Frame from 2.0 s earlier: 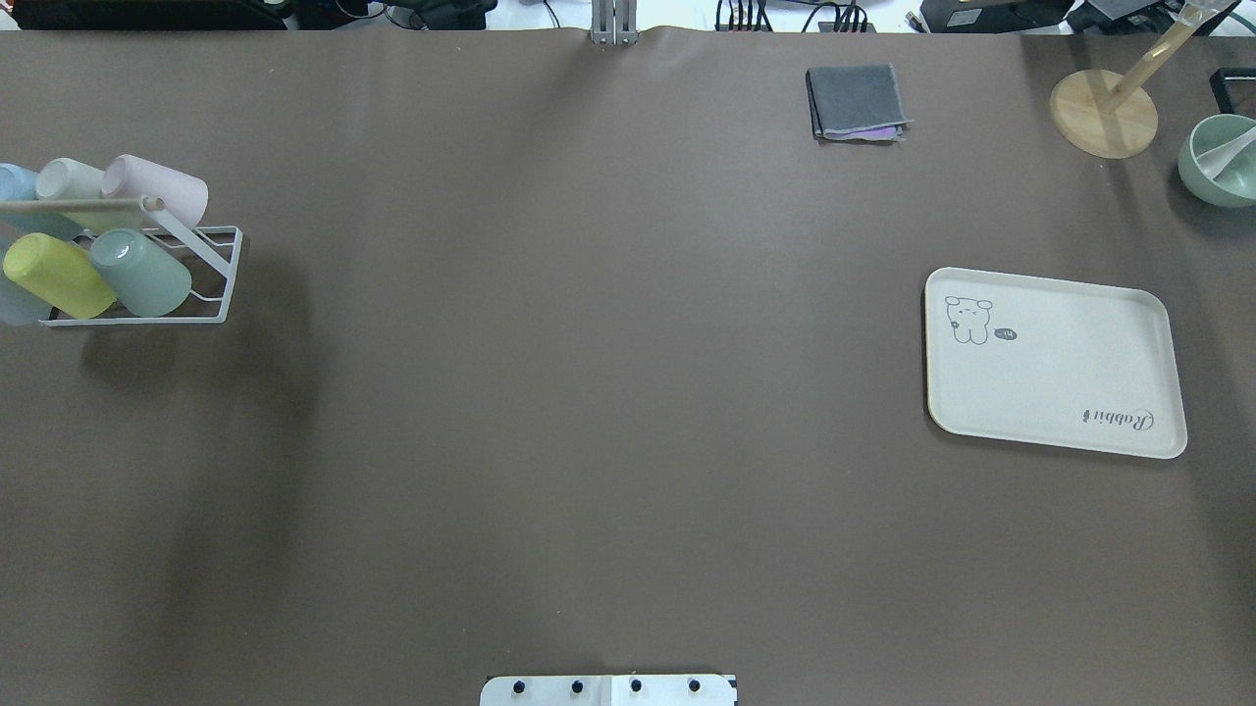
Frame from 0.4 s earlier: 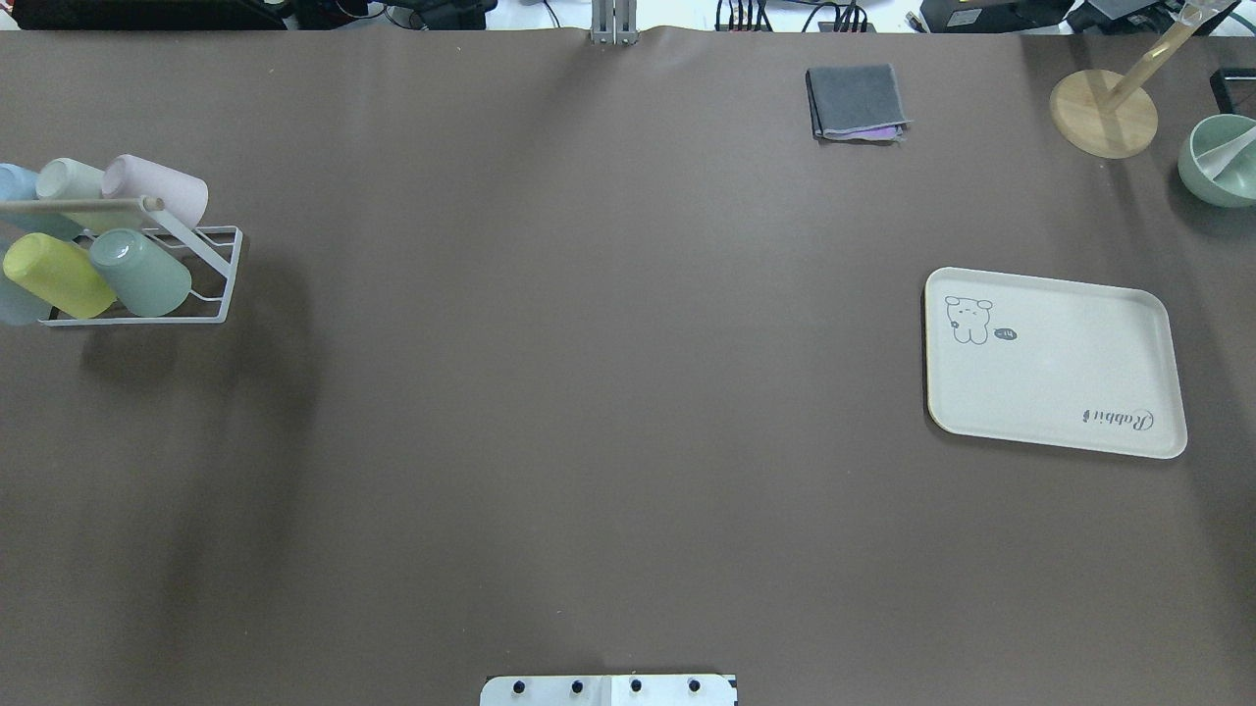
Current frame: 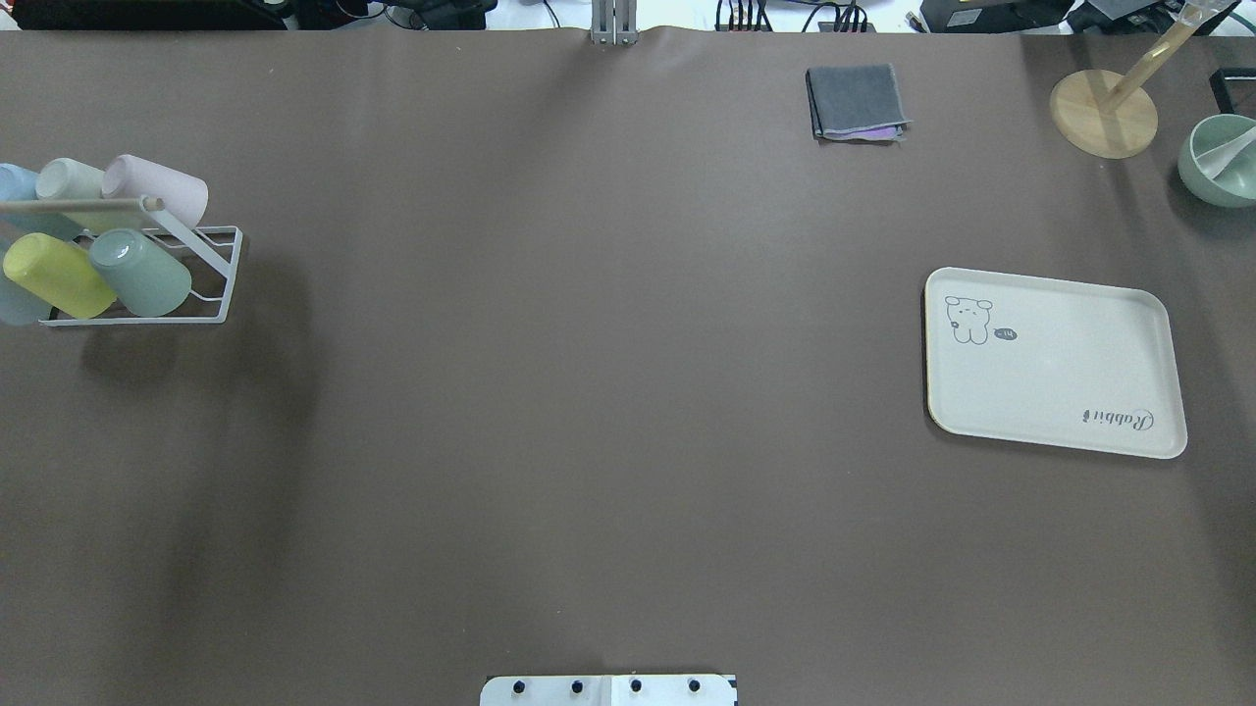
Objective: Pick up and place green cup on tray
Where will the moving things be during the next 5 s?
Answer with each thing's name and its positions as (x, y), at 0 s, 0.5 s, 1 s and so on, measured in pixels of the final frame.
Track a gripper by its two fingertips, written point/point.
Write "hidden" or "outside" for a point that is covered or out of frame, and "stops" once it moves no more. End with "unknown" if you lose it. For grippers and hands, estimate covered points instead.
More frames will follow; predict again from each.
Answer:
white rabbit tray: (1054, 363) (1054, 363) (1054, 363) (1054, 363) (1054, 363) (1054, 363) (1054, 363) (1054, 363) (1054, 364) (1035, 375) (961, 368)
robot's left gripper: outside outside outside outside outside outside outside outside (12, 199)/(33, 291) (58, 184)/(45, 272) (87, 198)/(45, 278)
robot's right gripper: outside outside outside (1236, 305)/outside (1158, 323)/(1225, 323) (1147, 343)/(1213, 344) (1158, 357)/(1220, 360) (1147, 363)/(1202, 366) (1153, 369)/(1174, 370) (1158, 371)/(1162, 371) (1093, 351)/(1096, 352)

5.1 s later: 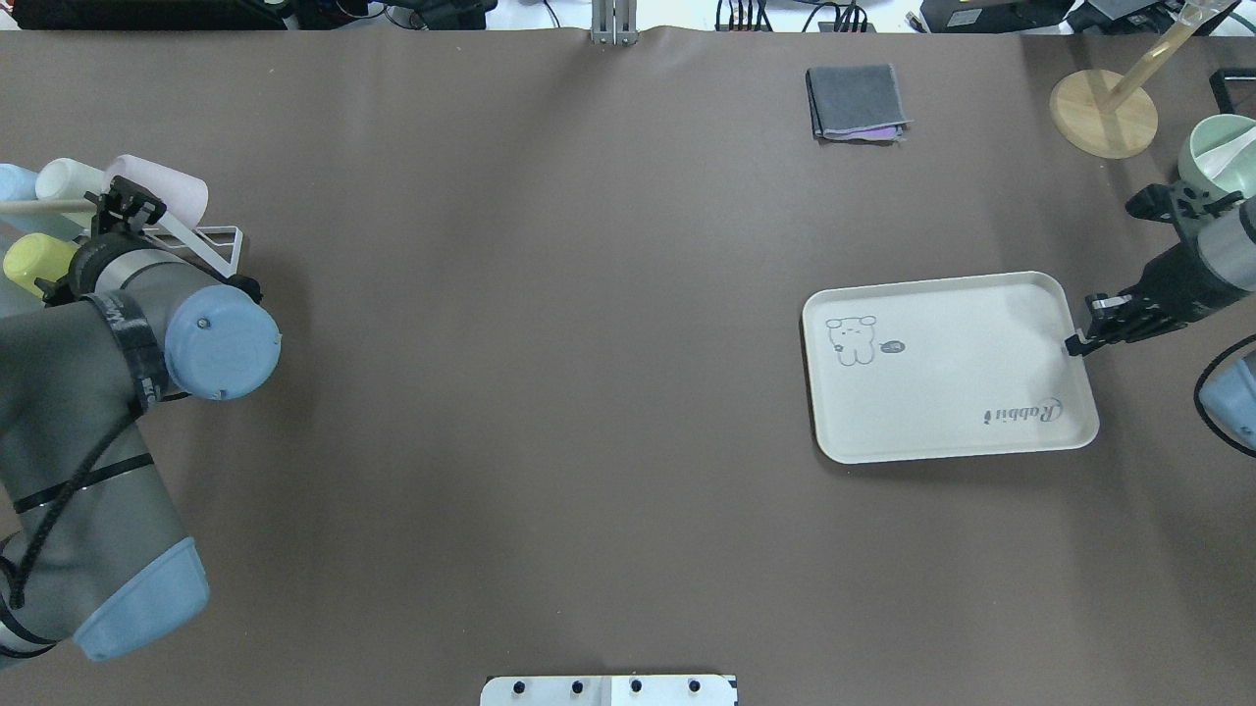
white rabbit tray: (948, 367) (737, 379) (594, 406) (587, 402) (597, 394) stops
green cup: (141, 273) (141, 273) (141, 273) (141, 272) (141, 270) (135, 264) (132, 261) (132, 259) (130, 257) stops
robot's left gripper: (94, 203)/(48, 280) (150, 230)/(89, 295) (173, 243)/(109, 301) (179, 248)/(117, 303) (182, 245)/(121, 298) (173, 240)/(114, 293) (171, 239)/(113, 292) (169, 235)/(111, 288) (161, 231)/(104, 284) (160, 233)/(106, 284) (155, 233)/(113, 273)
robot's right gripper: (1066, 349)/(1069, 350) (841, 362)/(844, 362) (719, 391)/(723, 391) (710, 396)/(714, 397) (728, 377)/(741, 380) (833, 329)/(887, 345) (1095, 337)/(1164, 341) outside outside outside outside

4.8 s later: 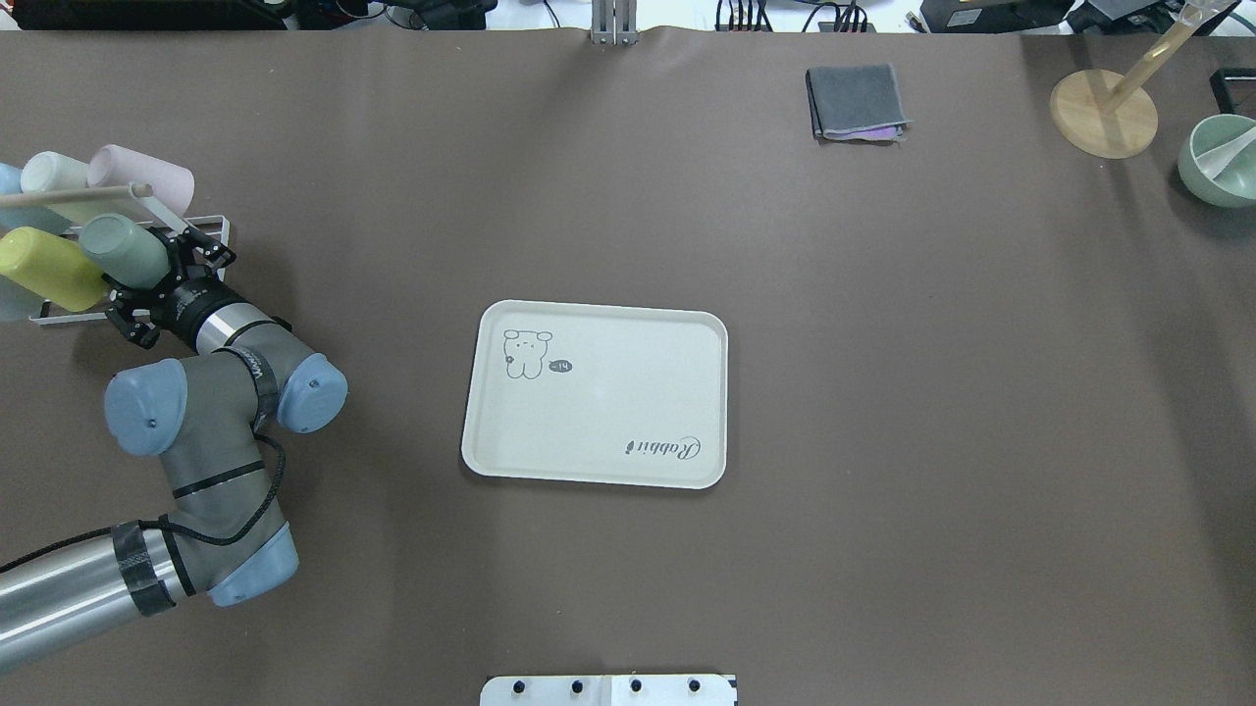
green cup: (128, 253) (116, 237) (89, 212) (62, 188) (109, 155) (204, 116) (318, 113) (447, 162) (549, 227) (623, 280) (613, 315)
robot's left gripper: (157, 234)/(110, 279) (154, 225)/(116, 263) (132, 211)/(94, 251) (101, 189)/(59, 233) (135, 127)/(97, 179) (257, 99)/(234, 160) (360, 82)/(347, 145) (472, 135)/(473, 198) (561, 194)/(572, 258) (635, 255)/(652, 312) (619, 292)/(636, 342)

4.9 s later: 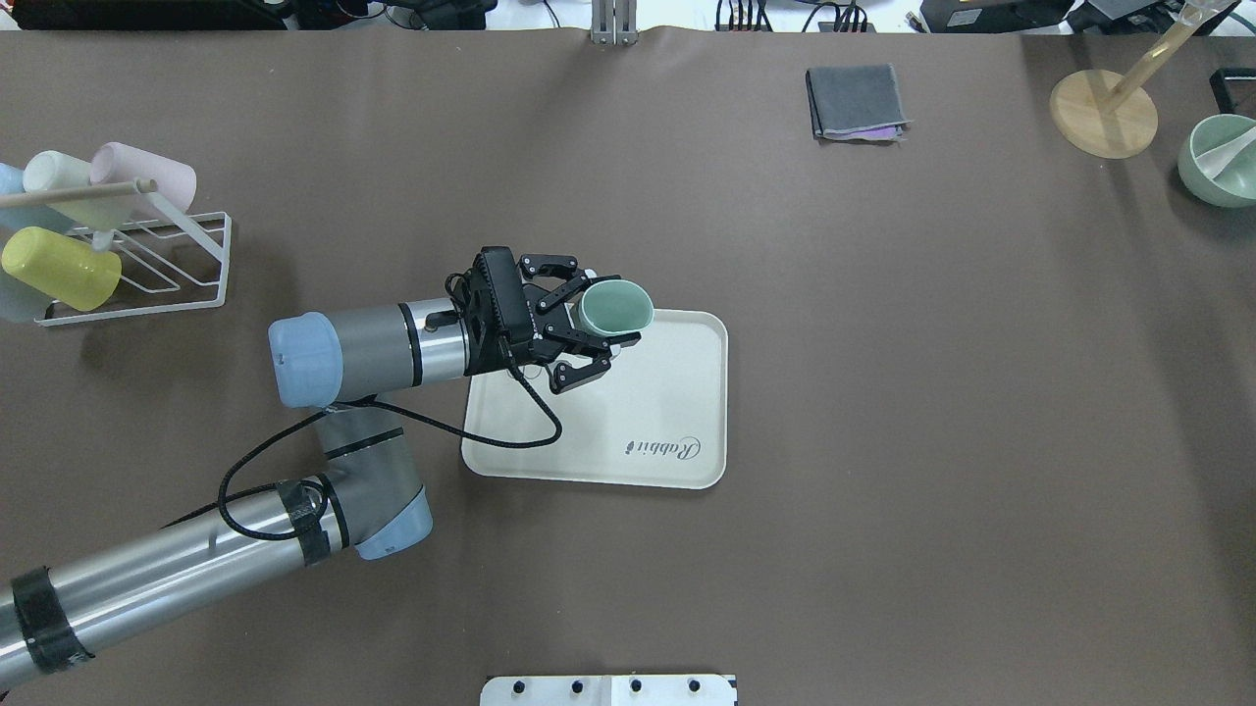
green cup: (612, 312) (623, 345) (627, 353) (629, 356) (623, 347) (613, 347) (598, 355) stops
robot's left gripper: (622, 288)/(639, 338) (625, 324)/(646, 369) (636, 335)/(657, 380) (634, 332)/(657, 376) (626, 322)/(650, 365) (615, 315)/(645, 366) (594, 315)/(630, 376) (600, 312)/(636, 374) (617, 300)/(658, 364) (591, 274)/(638, 338) (519, 195)/(564, 267)

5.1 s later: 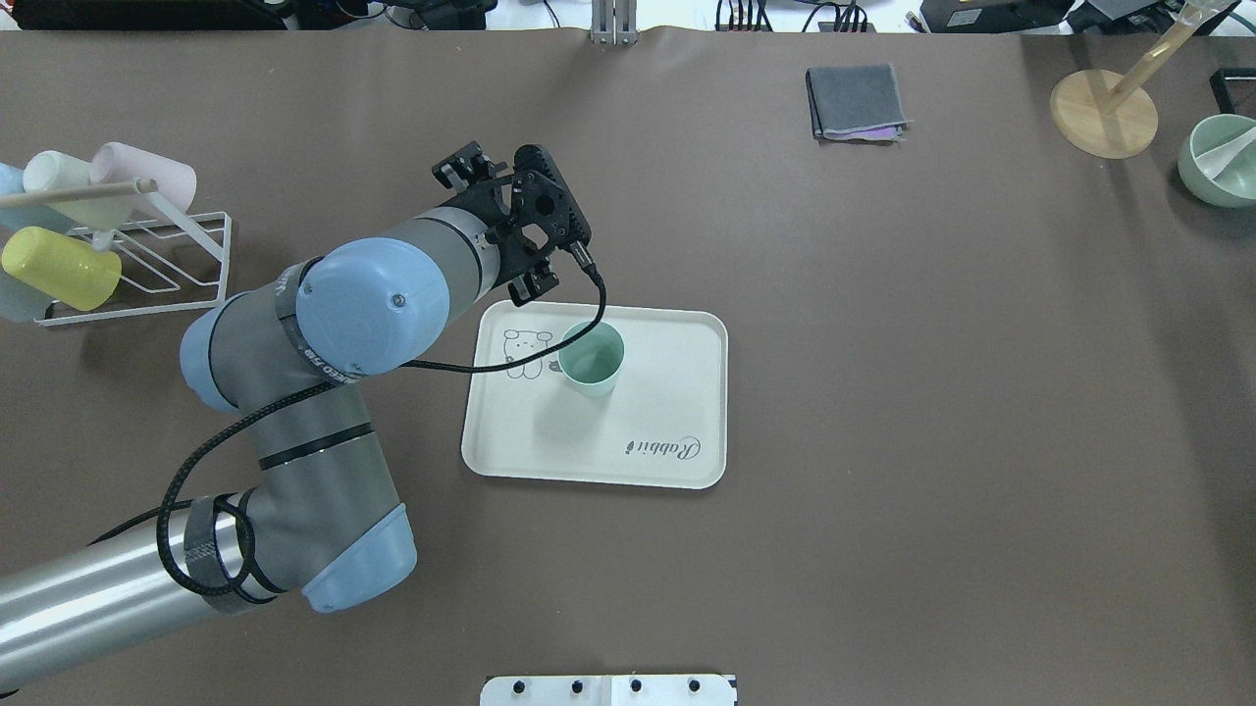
robot's left gripper: (504, 178)/(547, 252) (413, 108)/(457, 185) (323, 79)/(374, 153) (123, 51)/(183, 107) outside outside outside outside outside stops

